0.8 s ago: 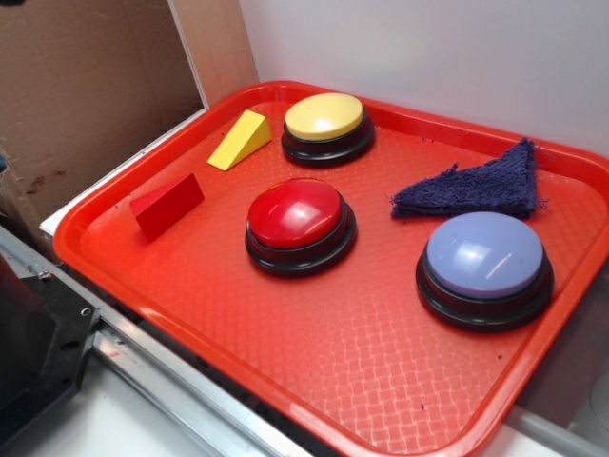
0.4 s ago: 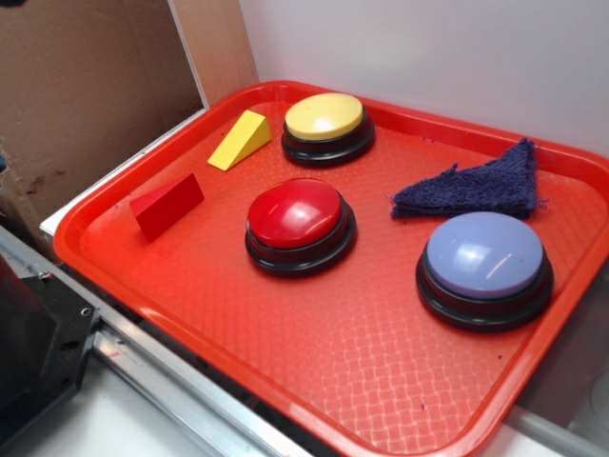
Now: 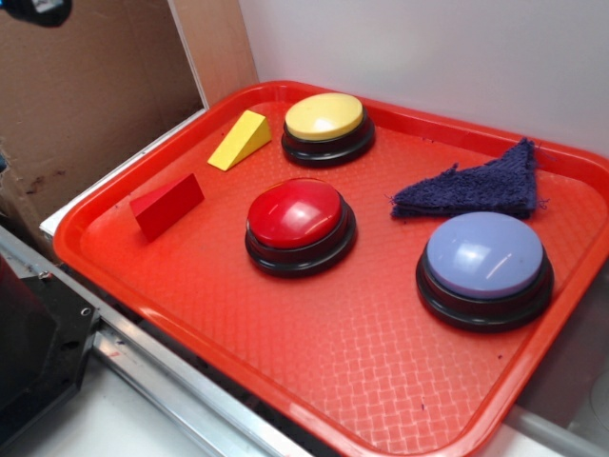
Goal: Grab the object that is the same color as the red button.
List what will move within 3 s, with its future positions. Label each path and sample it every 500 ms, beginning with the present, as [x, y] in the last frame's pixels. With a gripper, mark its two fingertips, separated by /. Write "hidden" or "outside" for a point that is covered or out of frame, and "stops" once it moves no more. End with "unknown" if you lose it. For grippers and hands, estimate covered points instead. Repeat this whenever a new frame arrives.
black robot gripper: [51, 26]/[2, 11] [95, 36]/[43, 22] [136, 101]/[92, 76] [168, 169]/[129, 138] [185, 225]/[148, 191] [180, 233]/[153, 204] [175, 227]/[150, 200]

